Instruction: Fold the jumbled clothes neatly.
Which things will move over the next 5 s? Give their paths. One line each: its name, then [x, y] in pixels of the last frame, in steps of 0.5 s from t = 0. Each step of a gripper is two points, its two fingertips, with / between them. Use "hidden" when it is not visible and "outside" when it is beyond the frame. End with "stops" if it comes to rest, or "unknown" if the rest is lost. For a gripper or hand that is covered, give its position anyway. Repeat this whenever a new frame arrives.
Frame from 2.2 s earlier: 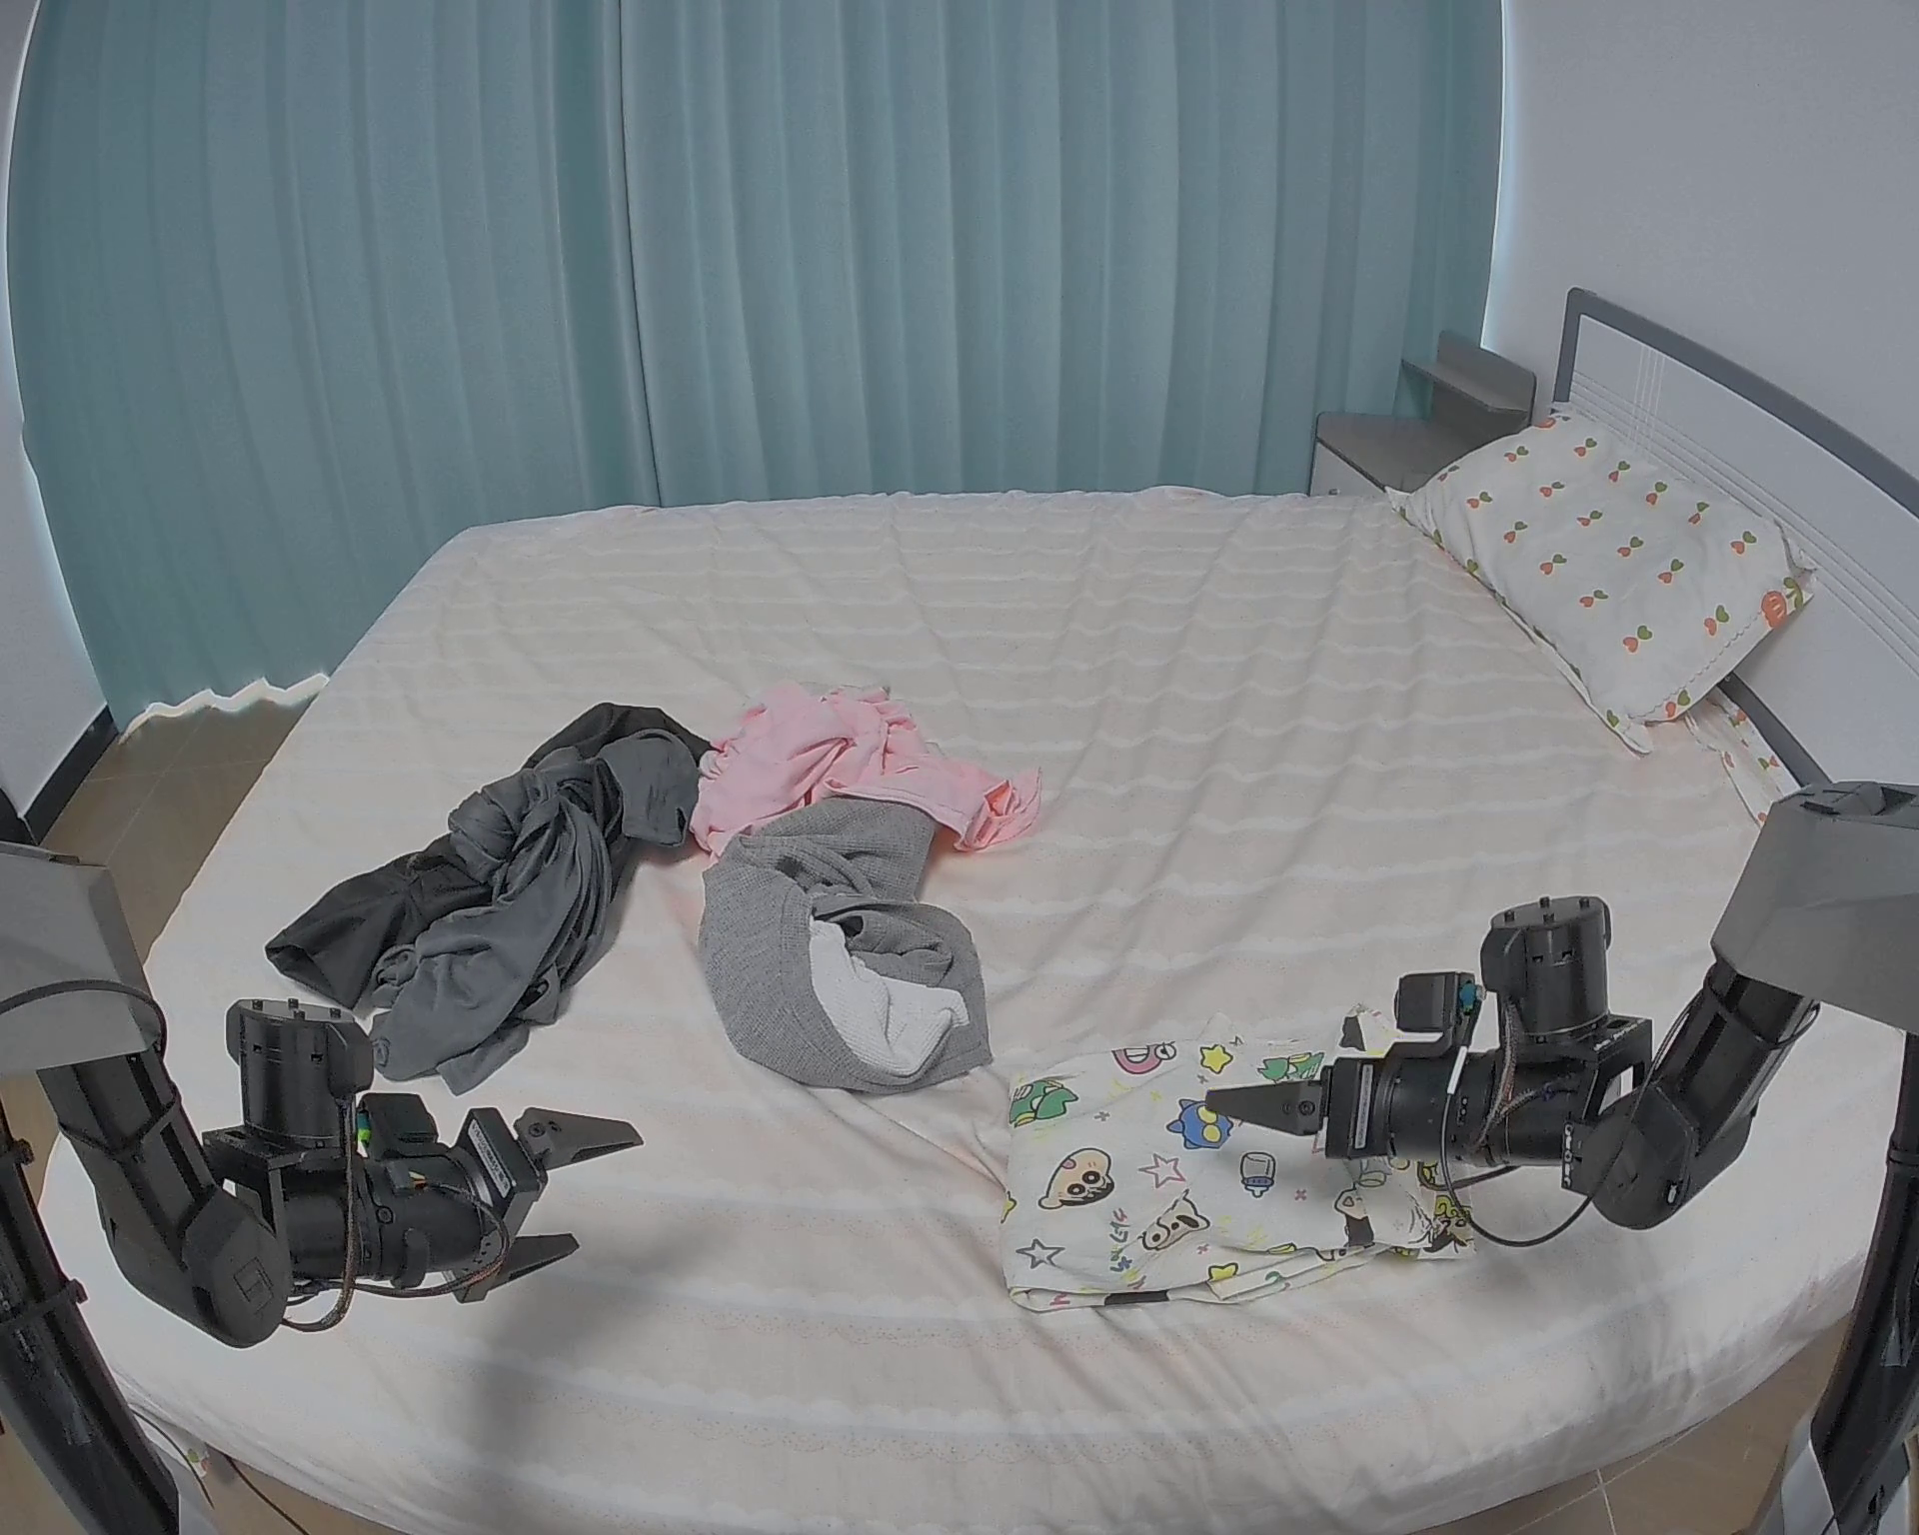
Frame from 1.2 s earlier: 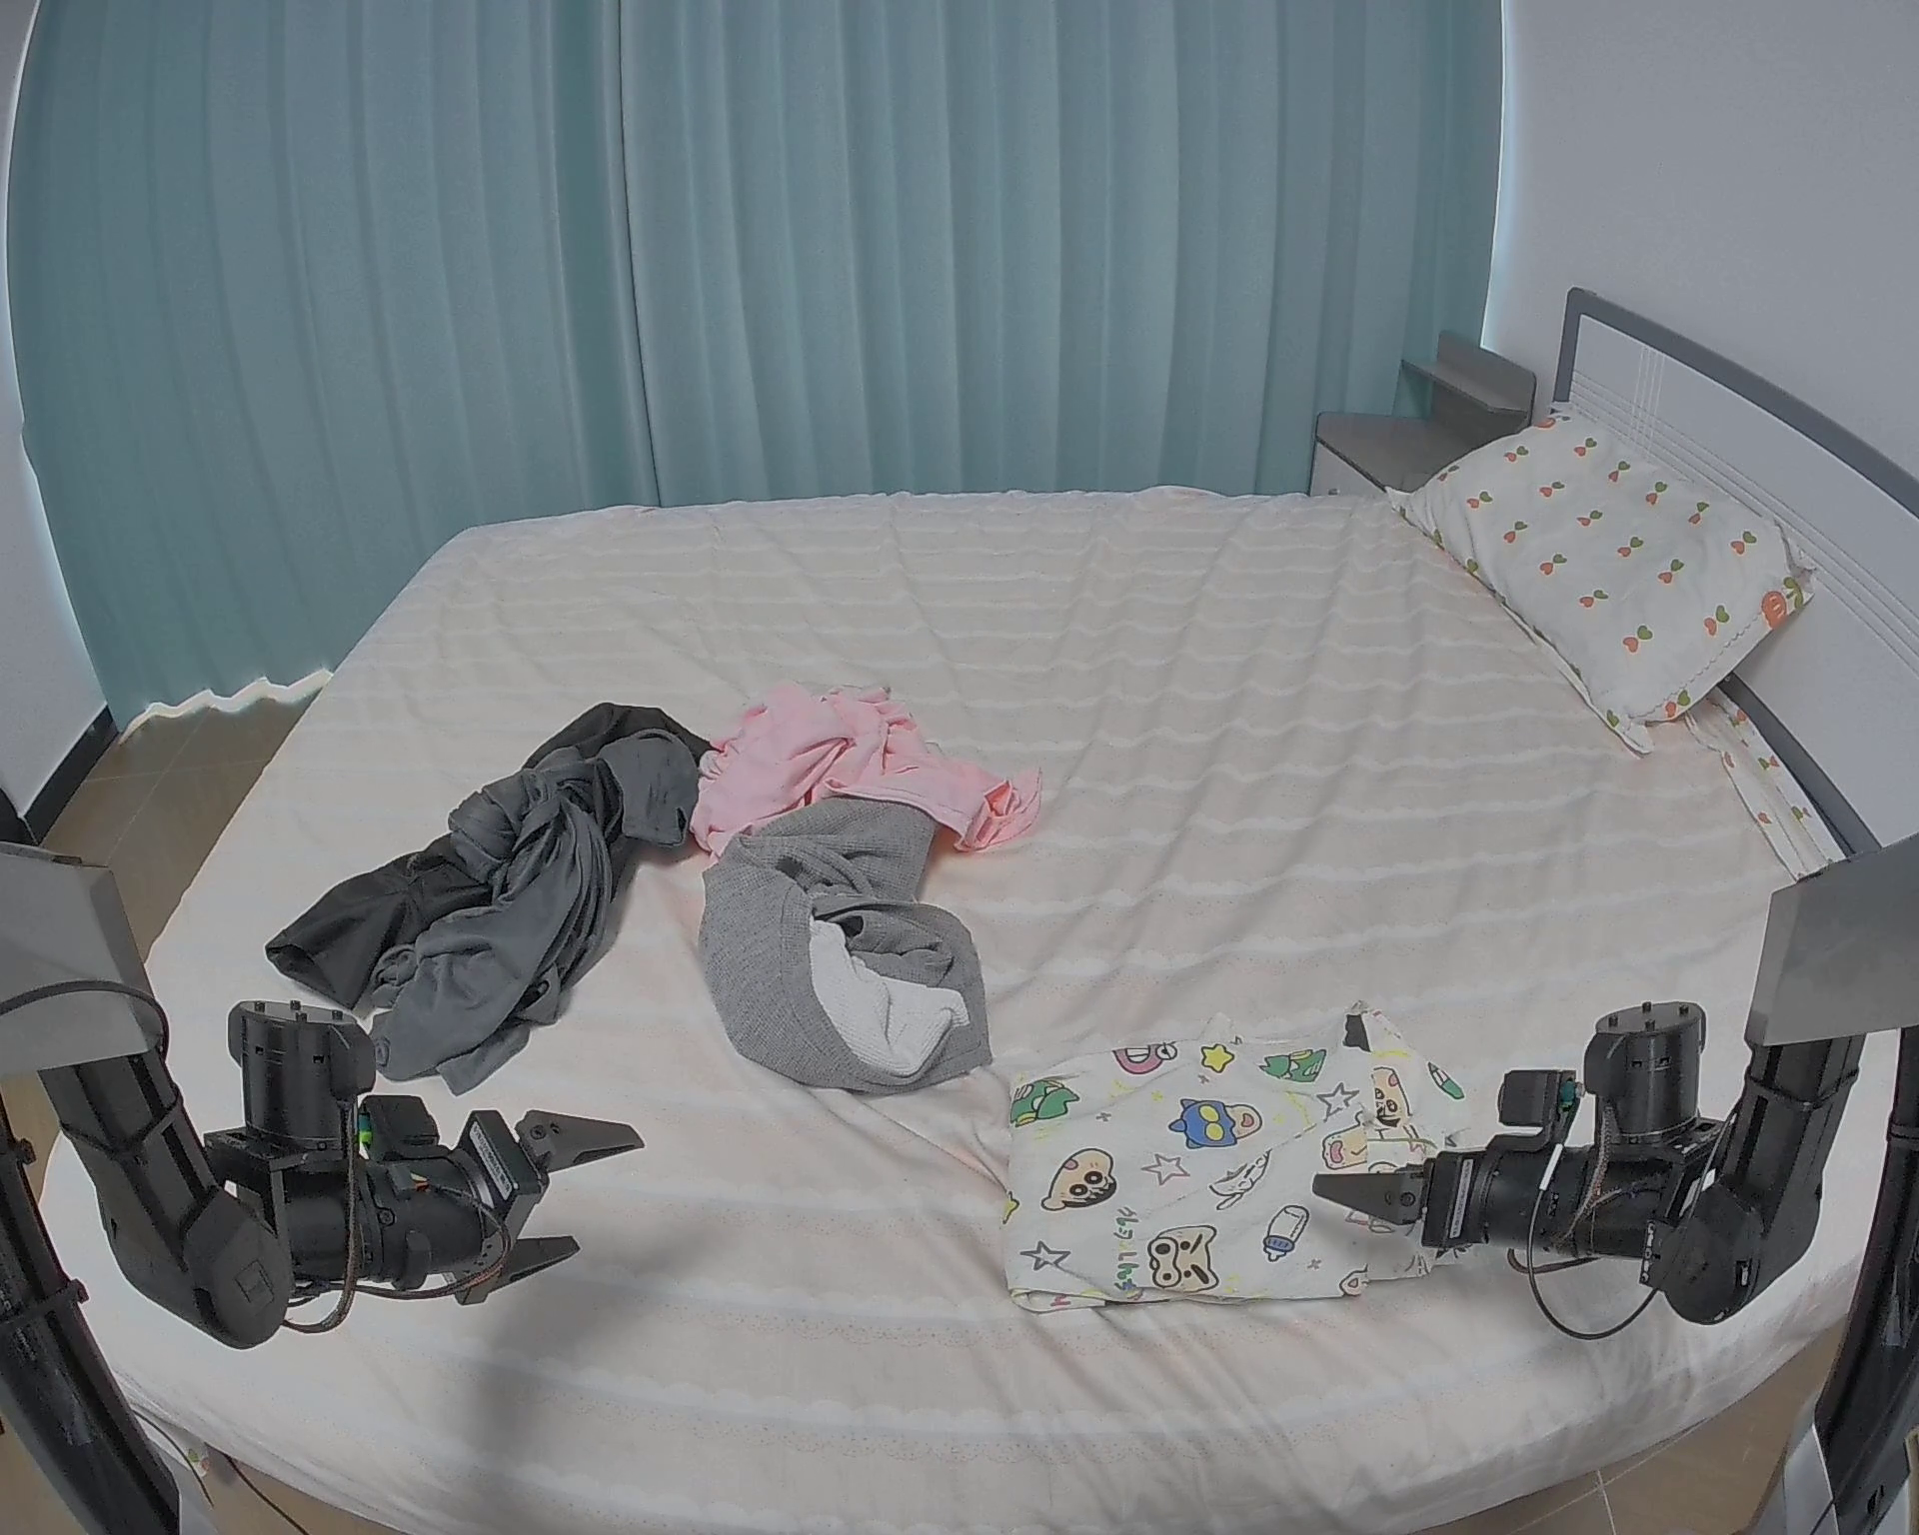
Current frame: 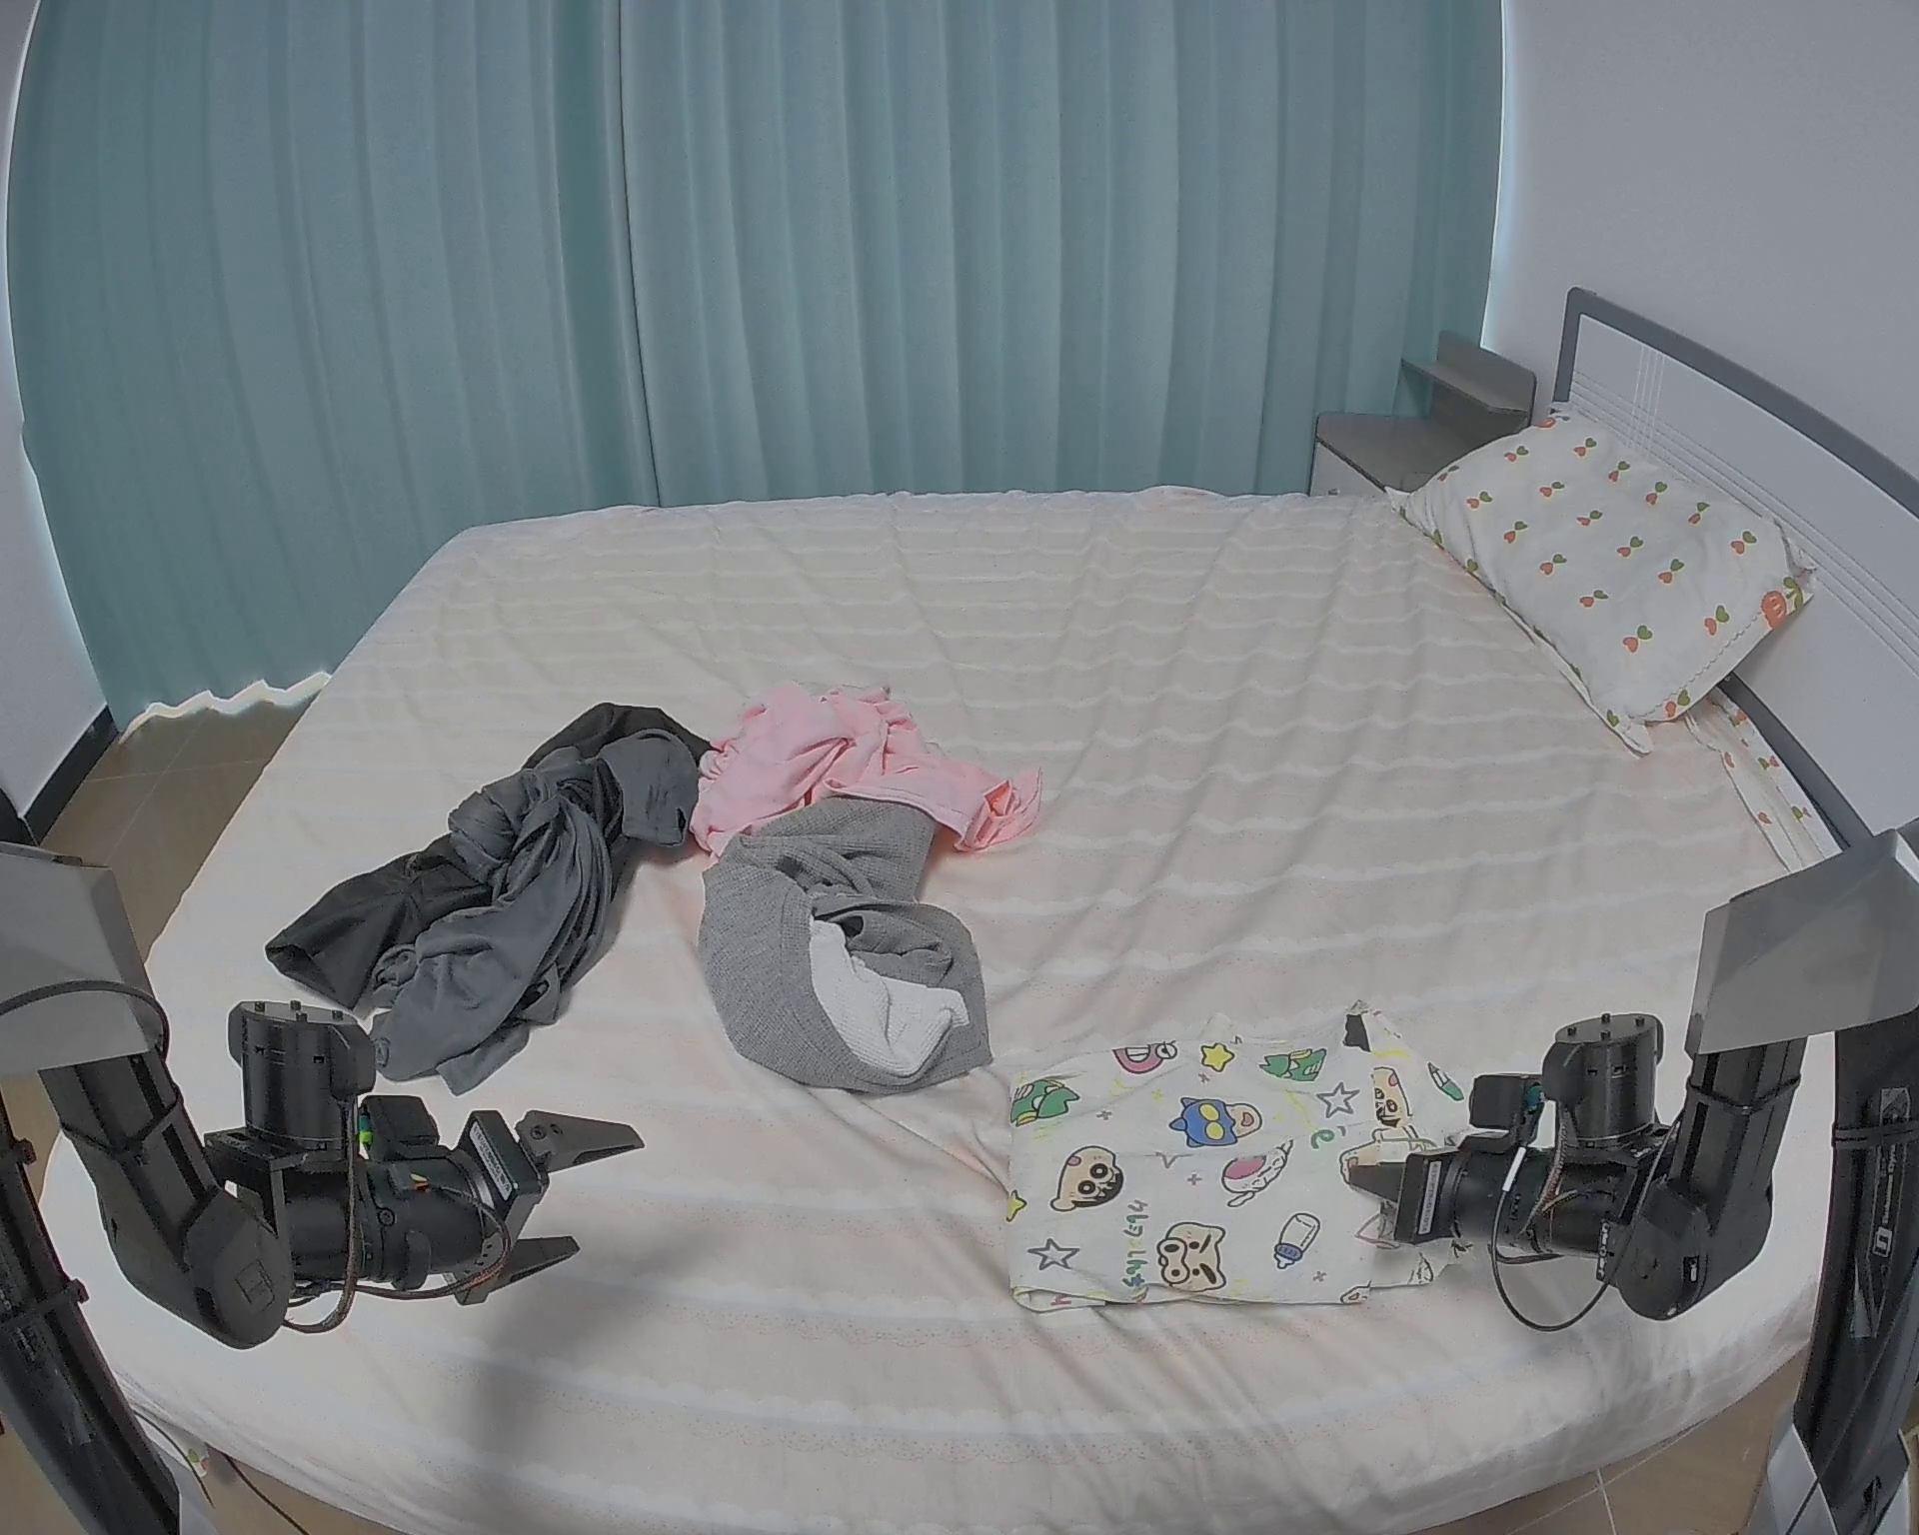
robot's right gripper: [1361, 1171]/[1366, 1170] [1421, 1249]/[1424, 1249] [1427, 1162]/[1442, 1160] [1312, 1104]/[1400, 1097] [1303, 1069]/[1349, 1073] [1346, 980]/[1350, 982] [1345, 979]/[1381, 1001] [1297, 1049]/[1386, 1088] [1304, 1127]/[1398, 1150] [1277, 1136]/[1370, 1151] [1356, 1167]/[1361, 1168]

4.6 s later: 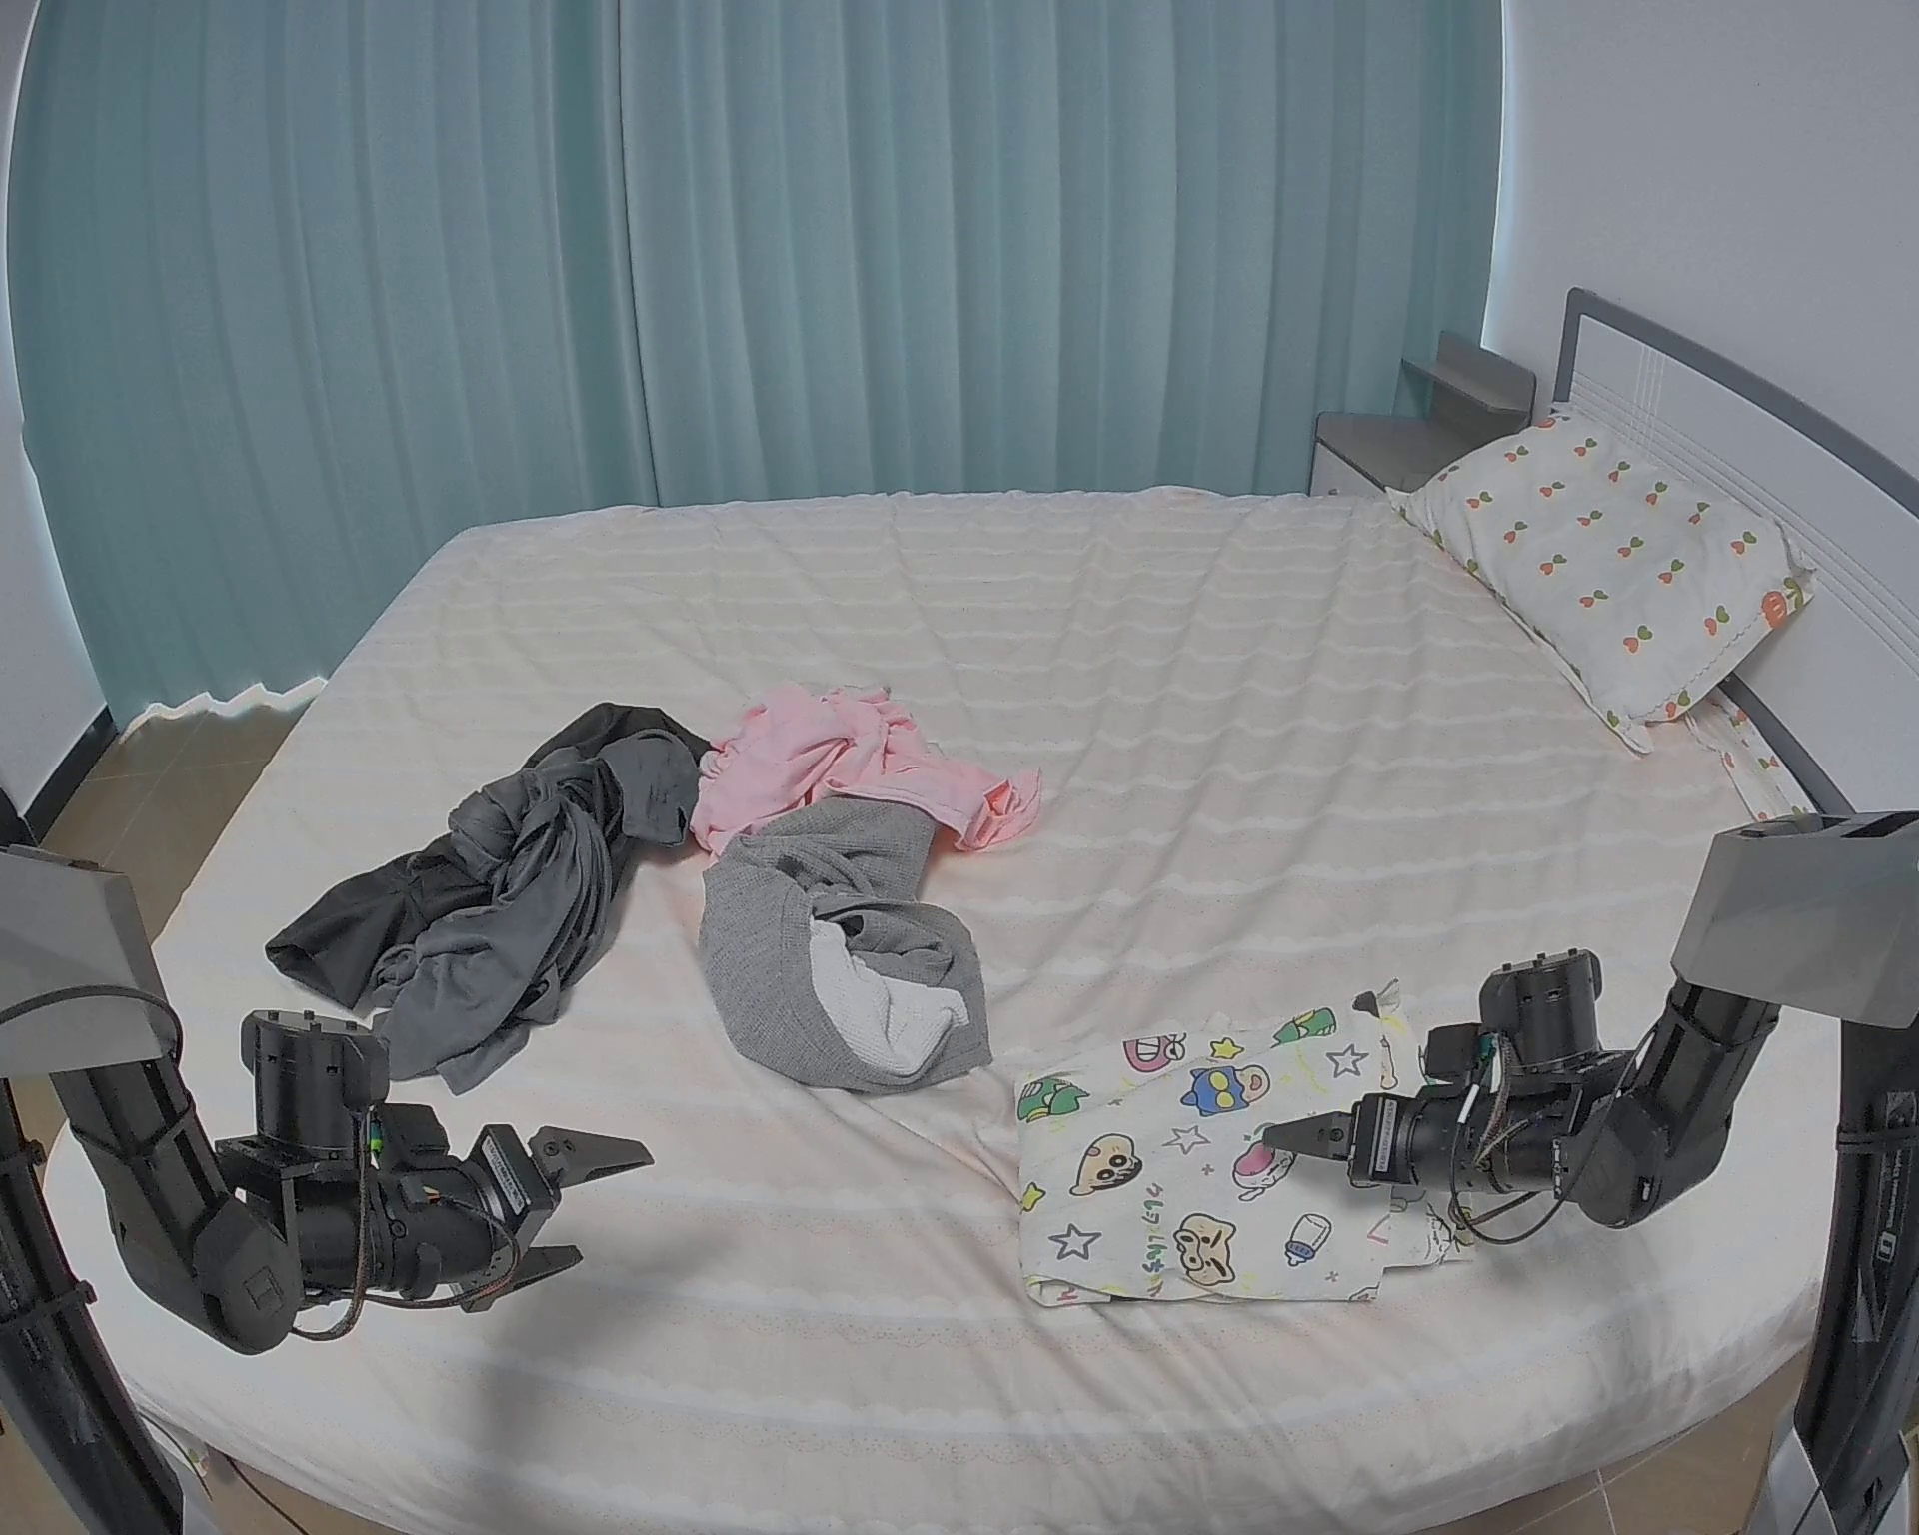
cartoon-print garment: [1241, 1163] [1256, 1166] [1247, 1169] [1247, 1172] [1247, 1172] [1237, 1175] [1184, 1188] [1131, 1200] [1109, 1205] [1106, 1205] [1034, 1202]
robot's left gripper: [578, 1255]/[646, 1161] [578, 1254]/[645, 1161] [599, 1248]/[672, 1158] [777, 1146]/[892, 1078] [958, 1157]/[1080, 1089] [970, 1162]/[1087, 1078] [942, 1186]/[1065, 1111] [819, 1189]/[952, 1179] [866, 1187]/[998, 1172] [946, 1198]/[956, 1197] [859, 1186]/[868, 1184]
robot's right gripper: [1267, 1136]/[1351, 1149] [1382, 1172]/[1387, 1172] [1406, 1150]/[1418, 1153] [1403, 1100]/[1464, 1132] [1413, 1115]/[1469, 1153] stops

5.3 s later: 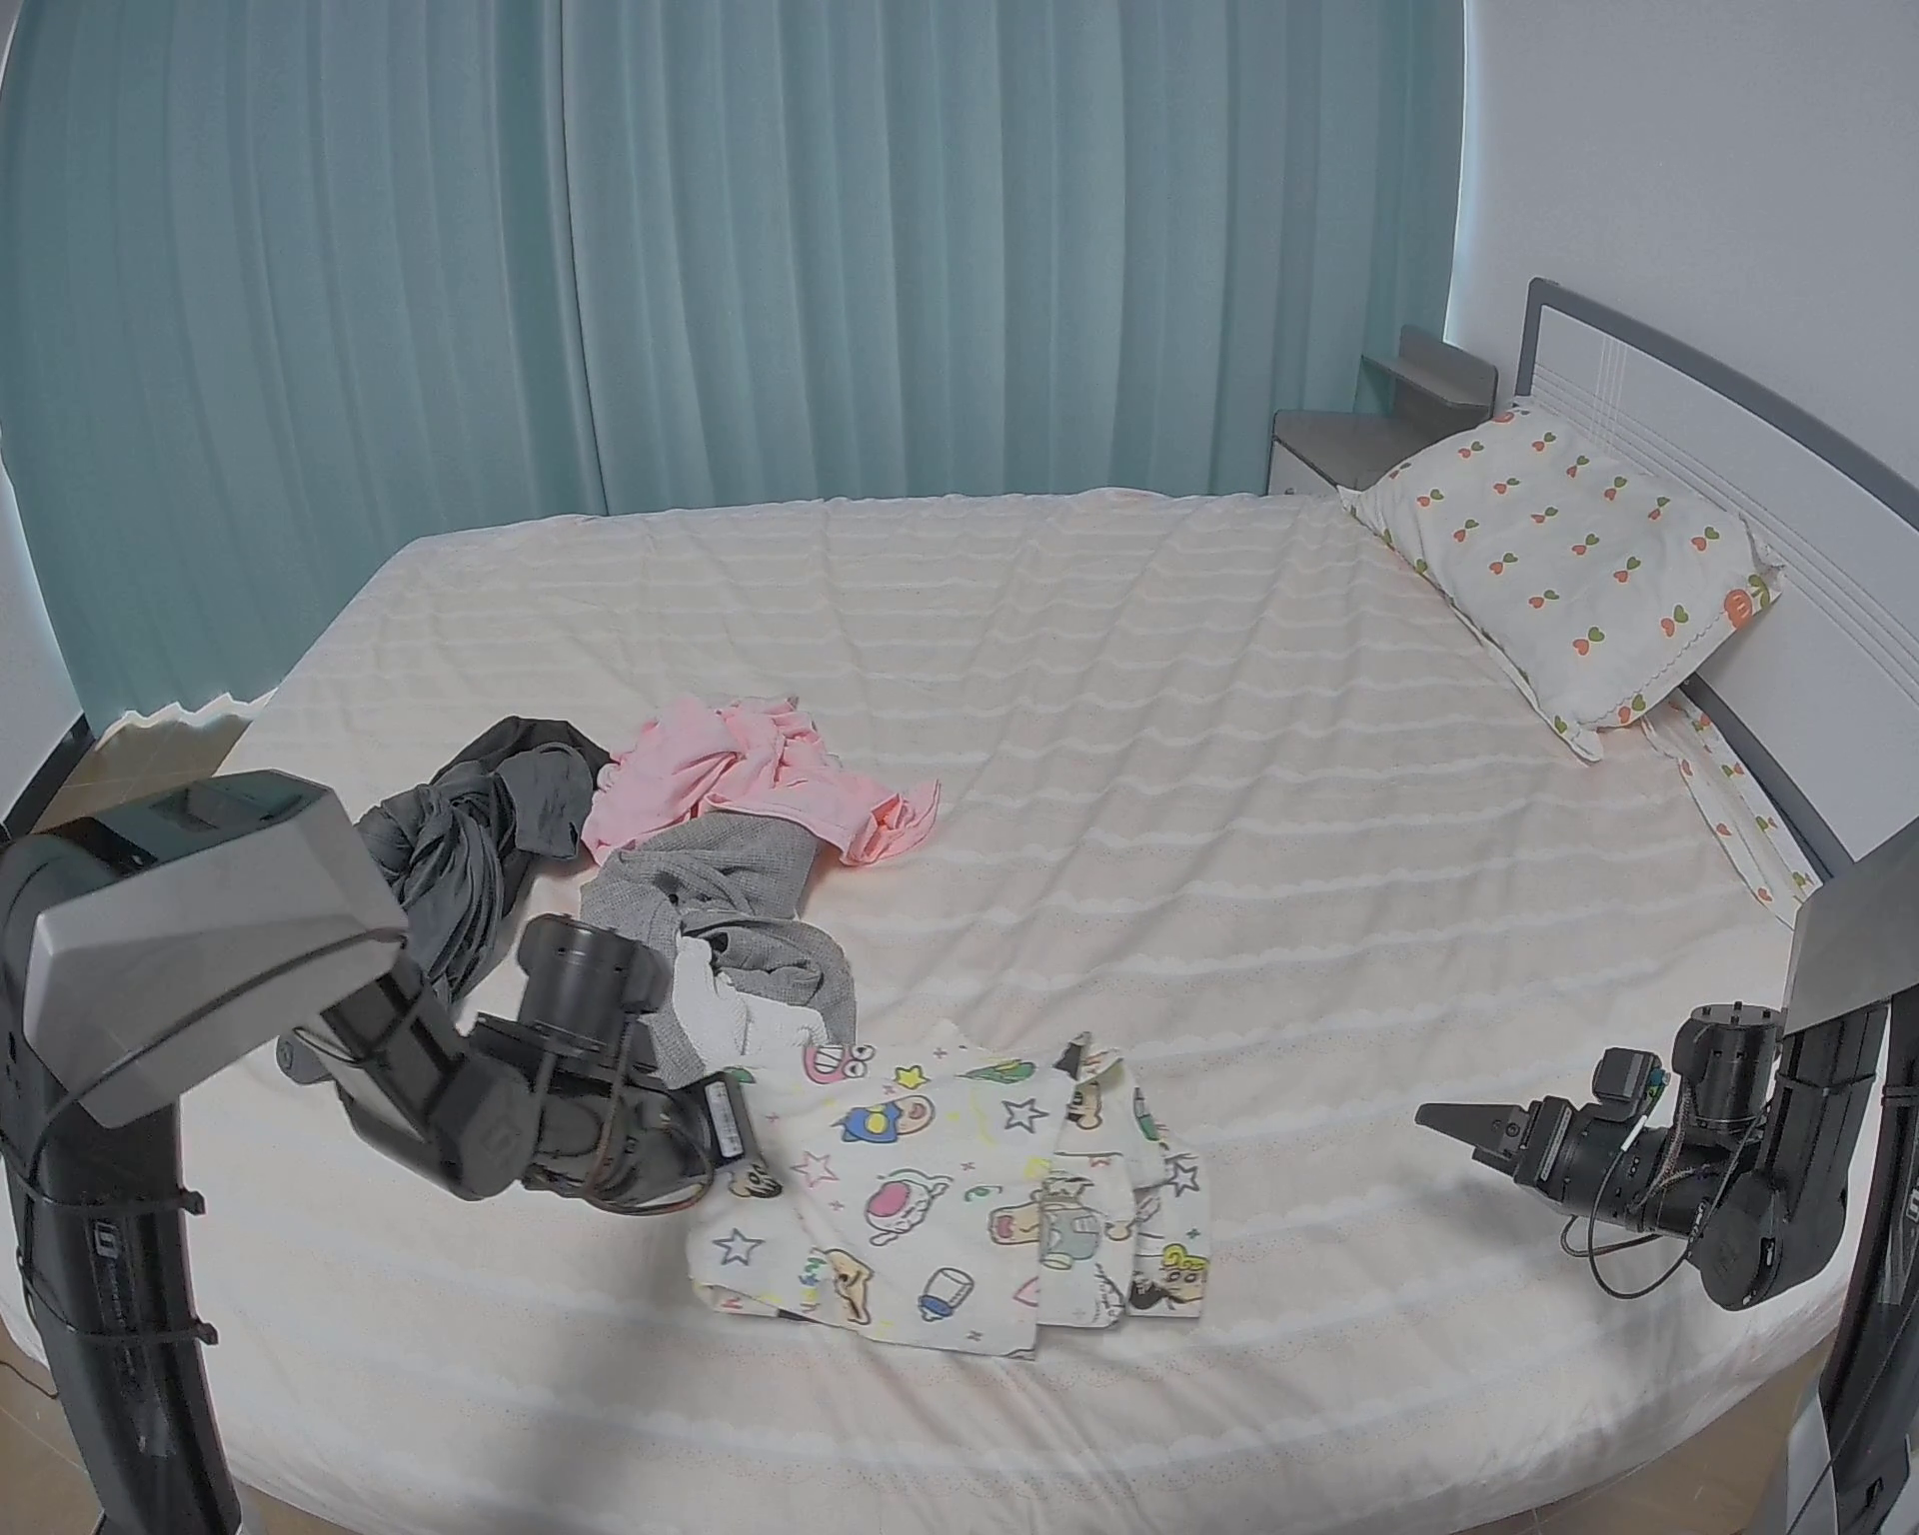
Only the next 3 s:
cartoon-print garment: [936, 1196] [672, 1178] [591, 1181] stops
robot's left gripper: [717, 1154]/[725, 1151] [463, 1117]/[468, 1111] [360, 1165]/[412, 1096] [288, 1039]/[334, 941] [218, 942]/[236, 852] [286, 1207]/[233, 1273] [355, 1474]/outside
robot's right gripper: [1423, 1112]/[1478, 1151] [1423, 1110]/[1478, 1149] [1427, 1091]/[1482, 1129] [1525, 918]/[1580, 951] [1695, 967]/[1748, 980] [1762, 1235]/[1856, 1170] [1791, 1280]/[1908, 1208]

